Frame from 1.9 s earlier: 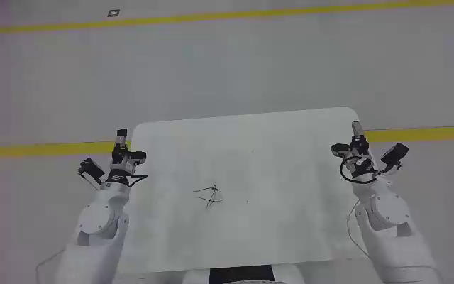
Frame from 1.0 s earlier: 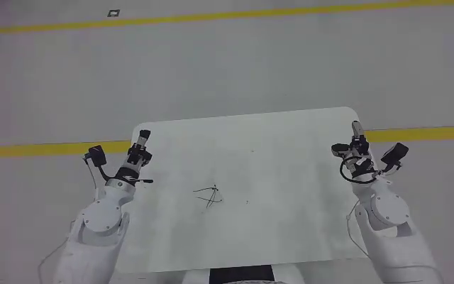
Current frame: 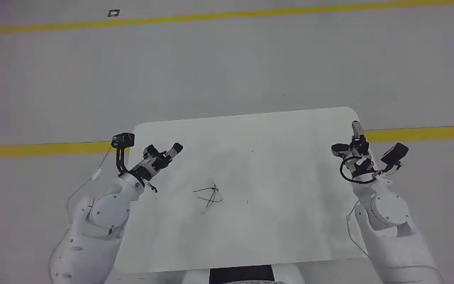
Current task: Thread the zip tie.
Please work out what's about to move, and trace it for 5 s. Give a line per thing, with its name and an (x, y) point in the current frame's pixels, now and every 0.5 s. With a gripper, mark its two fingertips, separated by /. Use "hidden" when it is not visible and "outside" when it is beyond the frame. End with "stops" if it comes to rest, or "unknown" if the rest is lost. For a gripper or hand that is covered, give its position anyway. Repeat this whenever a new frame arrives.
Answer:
robot's left gripper: (154, 151)/(181, 146) (165, 156)/(197, 173) (173, 157)/(206, 180) (181, 167)/(214, 191) (186, 175)/(217, 199) (189, 174)/(220, 198) (192, 176)/(224, 198) (191, 177)/(223, 199) (190, 180)/(222, 202) (200, 187)/(214, 197) (204, 190)/(212, 196)

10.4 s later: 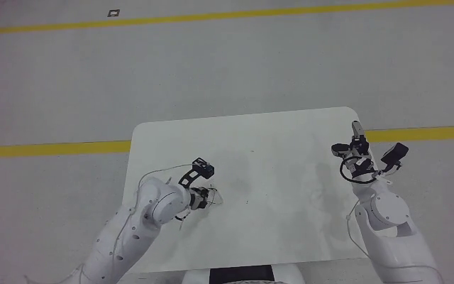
black zip tie: (206, 196) (202, 197) (202, 194) (203, 190) (203, 187) (203, 182) (202, 177) (201, 172) stops
robot's left gripper: (205, 196)/(205, 196) (200, 195)/(200, 196) (204, 195)/(204, 196) (203, 191)/(203, 191) (205, 186)/(205, 186) (205, 185)/(205, 185) (200, 175)/(200, 175) (202, 171)/(202, 171) stops
robot's right gripper: (357, 120)/(337, 145) (357, 120)/(337, 145) (357, 120)/(337, 145) (357, 120)/(337, 145) (357, 120)/(337, 145) (357, 120)/(337, 145) (357, 120)/(337, 145) (357, 120)/(337, 145) (348, 121)/(330, 146) (271, 132)/(273, 153) (253, 138)/(259, 158)

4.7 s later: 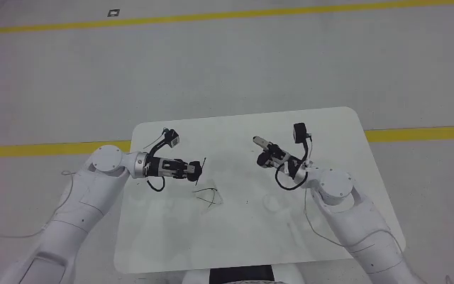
robot's left gripper: (202, 171)/(202, 171) (203, 172)/(203, 172) (203, 178)/(203, 178) (203, 178)/(203, 178) (203, 178)/(203, 178) (203, 178)/(203, 178) (203, 178)/(203, 178) (203, 178)/(203, 178) (203, 178)/(203, 178) (203, 178)/(203, 178) (200, 182)/(201, 173)
robot's right gripper: (254, 137)/(260, 158) (252, 139)/(258, 159) (229, 148)/(232, 166) (224, 154)/(225, 173) (219, 154)/(217, 176) (214, 147)/(212, 177) (206, 157)/(205, 172) (204, 163)/(204, 168) (205, 165)/(205, 166) (205, 164)/(205, 164) (211, 156)/(211, 156)

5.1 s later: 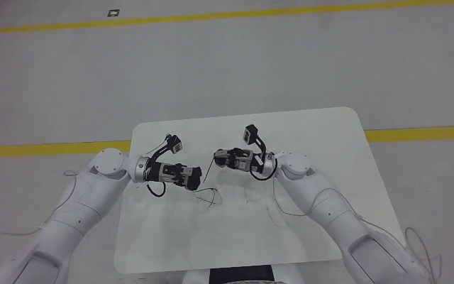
black zip tie: (209, 168) (213, 163) (213, 156) (211, 148) (210, 143) (209, 144) (209, 144) (207, 145) stops
robot's left gripper: (199, 182)/(200, 172) (197, 183)/(198, 170) (207, 172)/(202, 156) (208, 166)/(205, 151) (209, 155)/(206, 141) (209, 152)/(206, 138) (210, 152)/(207, 138) (211, 148)/(209, 138) stops
robot's right gripper: (214, 154)/(214, 155) (219, 150)/(219, 150) (219, 139)/(219, 140) (222, 135)/(221, 135) (220, 132)/(220, 132) (220, 133)/(220, 134) (221, 134)/(221, 135) (219, 137)/(219, 137) (218, 137)/(217, 138) stops

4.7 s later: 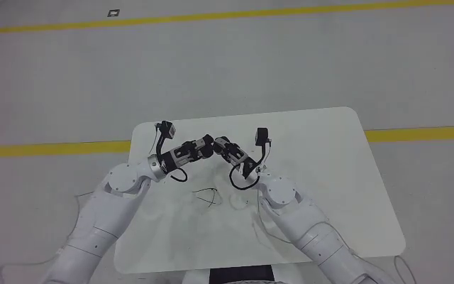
black zip tie: (204, 146) (204, 146) (204, 146) (204, 146) (203, 146) (201, 144) (196, 143) (193, 147) (190, 154) (188, 161) (190, 165)
robot's left gripper: (211, 146)/(211, 138) (210, 145)/(210, 137) (209, 144)/(209, 136) (210, 144)/(210, 137) (210, 142)/(210, 139) (211, 141)/(211, 141) (203, 141)/(203, 140) (200, 145)/(200, 145) (190, 156)/(190, 156) (196, 162)/(196, 161) (197, 163)/(197, 163)
robot's right gripper: (215, 139)/(215, 139) (215, 139)/(215, 139) (216, 139)/(216, 139) (215, 139)/(215, 139) (215, 139)/(215, 139) (216, 138)/(216, 138) (223, 134)/(220, 147) (226, 136)/(220, 153) (218, 151)/(211, 172) (215, 156)/(209, 178) (217, 151)/(211, 173)

